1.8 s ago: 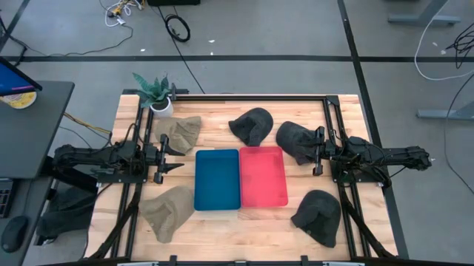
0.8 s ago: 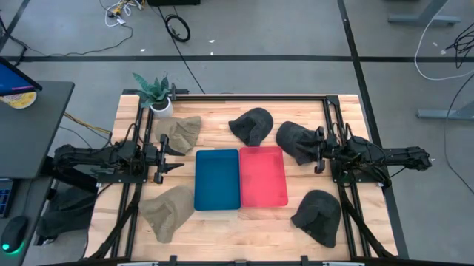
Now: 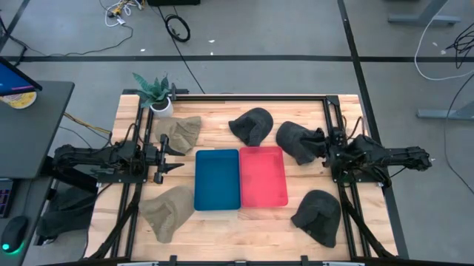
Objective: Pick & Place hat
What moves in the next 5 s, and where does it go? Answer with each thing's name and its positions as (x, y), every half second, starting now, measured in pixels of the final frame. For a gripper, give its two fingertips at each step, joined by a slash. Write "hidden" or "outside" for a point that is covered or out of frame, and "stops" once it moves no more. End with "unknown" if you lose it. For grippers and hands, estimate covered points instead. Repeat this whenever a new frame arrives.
robot's right gripper: (302, 141)/(300, 138) (323, 142)/(319, 137) (308, 146)/(305, 140) (291, 163)/(288, 157) (285, 170)/(283, 164) (281, 170)/(281, 164) (281, 173)/(282, 167) (281, 173)/(284, 169) (287, 193)/(290, 189) (302, 217)/(303, 212) (307, 225)/(309, 220)

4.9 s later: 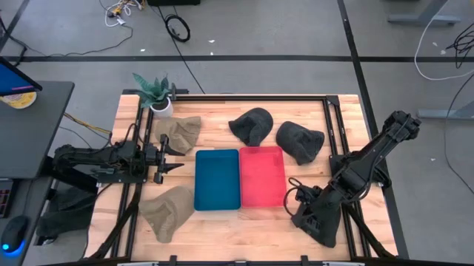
black cap: (317, 218) (317, 218) (318, 220) (319, 222) (316, 218) (290, 194) (265, 168) (265, 175) (263, 175) (260, 176) (258, 176)
robot's right gripper: (302, 223)/(303, 218) (320, 221)/(322, 215) (319, 219)/(325, 207) (322, 215)/(324, 210) (327, 212)/(327, 212) (292, 185)/(292, 185) (268, 161)/(268, 161) (268, 168)/(268, 168) (267, 170)/(268, 168) (254, 171)/(255, 157) (266, 173)/(270, 160)

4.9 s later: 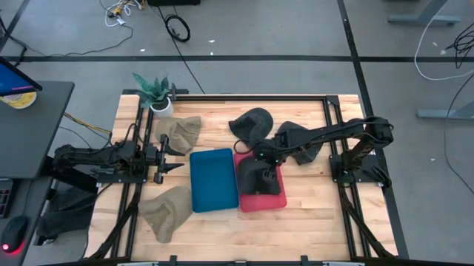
black cap: (300, 143) (300, 143) (300, 143) (302, 143) (304, 142) (286, 152) (267, 162) (260, 174) (259, 180) stops
robot's right gripper: (265, 173)/(268, 160) (273, 161)/(280, 151) (290, 140)/(300, 136) (292, 143)/(300, 141) (298, 139)/(299, 139) (289, 130)/(290, 130) (272, 157)/(272, 157) (271, 180)/(271, 180) (269, 183)/(268, 183) (269, 185)/(266, 178) (252, 149)/(255, 137)

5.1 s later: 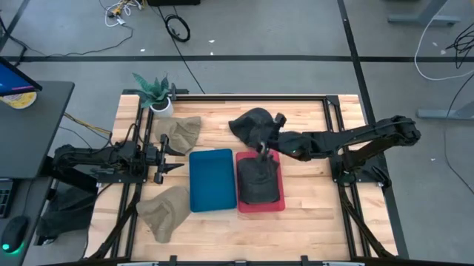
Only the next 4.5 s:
black cap: (252, 127) (252, 127) (252, 127) (252, 127) (250, 127) (251, 130) (256, 149) (257, 172) (257, 177) (256, 177)
robot's right gripper: (249, 138)/(254, 126) (248, 120)/(255, 113) (252, 121)/(260, 117) (256, 126)/(263, 123) (257, 130)/(261, 127) (260, 123)/(260, 122) (265, 146)/(265, 145) (265, 167)/(266, 166) (265, 174)/(265, 173) (265, 175)/(265, 174)

